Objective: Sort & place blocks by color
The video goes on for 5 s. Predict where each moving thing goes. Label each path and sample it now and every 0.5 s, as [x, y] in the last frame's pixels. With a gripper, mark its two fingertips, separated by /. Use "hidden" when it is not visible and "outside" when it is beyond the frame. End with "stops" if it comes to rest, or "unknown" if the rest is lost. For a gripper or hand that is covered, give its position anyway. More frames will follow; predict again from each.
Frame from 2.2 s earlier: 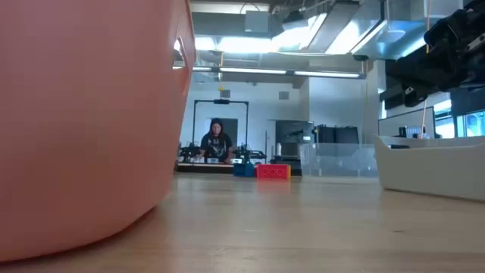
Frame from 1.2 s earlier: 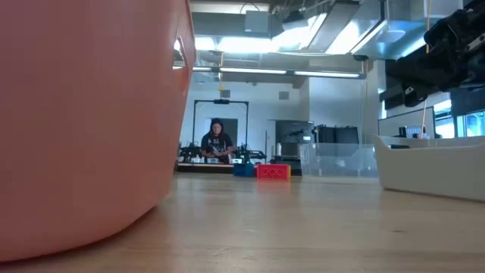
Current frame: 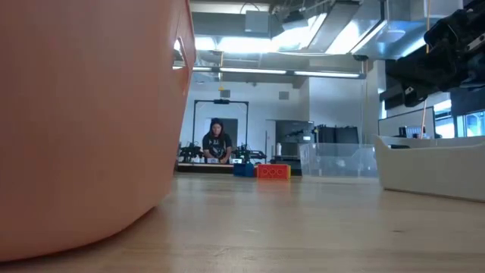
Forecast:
robot's right gripper: [386, 72]/[385, 73] [386, 72]/[384, 73] [386, 72]/[384, 73] [386, 72]/[384, 74] [386, 72]/[384, 73] [386, 72]/[384, 73] [393, 9]/[392, 12] outside outside outside outside

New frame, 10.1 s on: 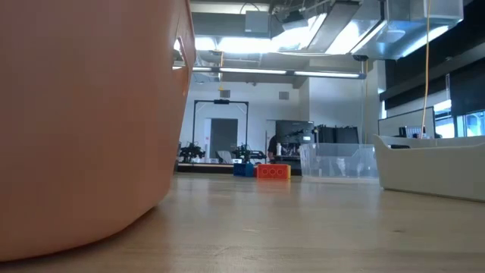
red block: hidden hidden [256, 2] [254, 17] [253, 23] [255, 16] [254, 16] [196, 15] hidden [192, 2] hidden
robot's left gripper: [121, 71]/[121, 71] [121, 71]/[121, 71] [135, 53]/[134, 52] [179, 44]/[180, 26] [264, 18]/outside [258, 11]/outside [256, 11]/[257, 3] [199, 13]/[200, 8] outside [192, 7]/[195, 2] [177, 12]/[180, 5]
robot's right gripper: outside outside outside/[249, 2] [249, 19]/[249, 30] [252, 18]/[250, 27] [251, 12]/[250, 21] [249, 12]/[249, 21] [279, 14]/[284, 36] outside/[331, 12] [306, 4]/[316, 23] [316, 17]/[325, 34]

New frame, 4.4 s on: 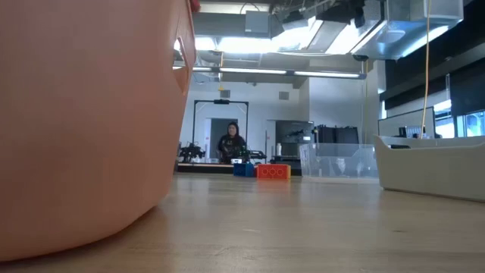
robot's left gripper: outside [185, 13]/[188, 7] [166, 13]/[170, 8] [166, 58]/[172, 57] [140, 105]/[146, 104] [136, 141]/[141, 142] [132, 141]/[144, 143] [182, 67]/[193, 56] [208, 9]/outside [206, 12]/outside [205, 12]/outside
robot's right gripper: outside/[315, 18] [311, 14]/[321, 31] [318, 22]/[328, 38] [321, 52]/[342, 61] [330, 77]/[351, 89] [326, 87]/[349, 98] [326, 87]/[349, 98] [322, 81]/[339, 94] outside/[353, 45] outside outside

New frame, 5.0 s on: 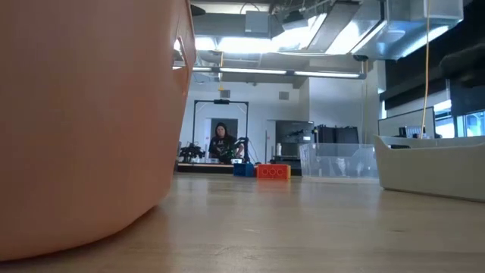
blue block: hidden hidden hidden [346, 29] [334, 48] [323, 68] [311, 87] [332, 144] [339, 170] stops
robot's left gripper: [205, 12]/outside [204, 12]/outside [205, 7]/outside outside outside outside outside stops
robot's right gripper: outside outside outside [355, 43]/[347, 54] outside/[255, 10] outside/[256, 8] [310, 96]/[317, 98] [340, 160]/[350, 161] [335, 168]/[355, 170] [318, 106]/[332, 116] [309, 7]/[308, 37]

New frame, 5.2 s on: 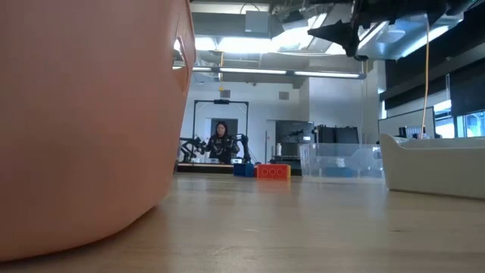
blue block: hidden hidden hidden hidden hidden hidden hidden [199, 85] [224, 76] [243, 69] [255, 61]
robot's left gripper: outside [195, 43]/[201, 26] [113, 126]/[93, 124] [100, 160]/[74, 160] [96, 170]/[71, 168] [90, 169]/[80, 168] [116, 150]/[109, 151] [174, 102]/[175, 100] [219, 93]/[221, 88] [240, 81]/[241, 75] [252, 78]/[254, 71]
robot's right gripper: [308, 3]/[307, 33] outside/[307, 30] [308, 2]/[307, 31] [308, 5]/[308, 34] [308, 5]/[308, 34] [308, 5]/[308, 34] [308, 5]/[308, 35] [300, 19]/[300, 46] [283, 36]/[279, 62] [270, 38]/[264, 68] [258, 34]/[255, 65]

